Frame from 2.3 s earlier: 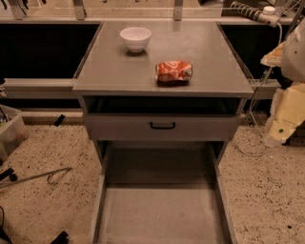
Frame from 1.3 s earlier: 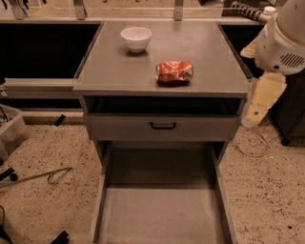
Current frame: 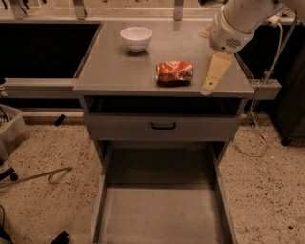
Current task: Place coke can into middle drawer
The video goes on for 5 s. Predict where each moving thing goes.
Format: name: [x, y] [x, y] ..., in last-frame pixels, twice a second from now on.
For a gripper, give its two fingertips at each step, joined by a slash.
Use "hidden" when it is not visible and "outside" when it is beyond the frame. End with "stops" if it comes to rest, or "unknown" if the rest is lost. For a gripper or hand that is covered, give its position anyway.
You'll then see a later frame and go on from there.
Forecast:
red coke can: [174, 72] [174, 72] [174, 72] [174, 72] [174, 72] [174, 72] [173, 72] [173, 72] [180, 79] [190, 96] [200, 126]
robot gripper with yellow fingers: [205, 93]/[200, 36] [185, 90]/[180, 38] [178, 89]/[173, 39] [178, 89]/[173, 42] [180, 91]/[176, 46] [181, 92]/[177, 50] [179, 89]/[176, 56] [177, 86]/[176, 62] [185, 94]/[183, 68] [195, 112]/[193, 84] [204, 143]/[202, 115]

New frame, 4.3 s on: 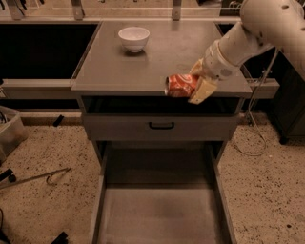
red coke can: [186, 86] [196, 116] [199, 131] [198, 139] [187, 152] [173, 163] [168, 166] [166, 175] [168, 192] [169, 188] [169, 191]
robot gripper with yellow fingers: [192, 102]/[190, 74] [201, 133]/[199, 105] [203, 148]/[201, 120] [201, 155]/[200, 128] [190, 167]/[189, 141] [176, 178]/[175, 153] [171, 180]/[171, 156] [169, 189]/[169, 166] [170, 205]/[172, 184] [170, 202]/[173, 181] [170, 204]/[173, 184]

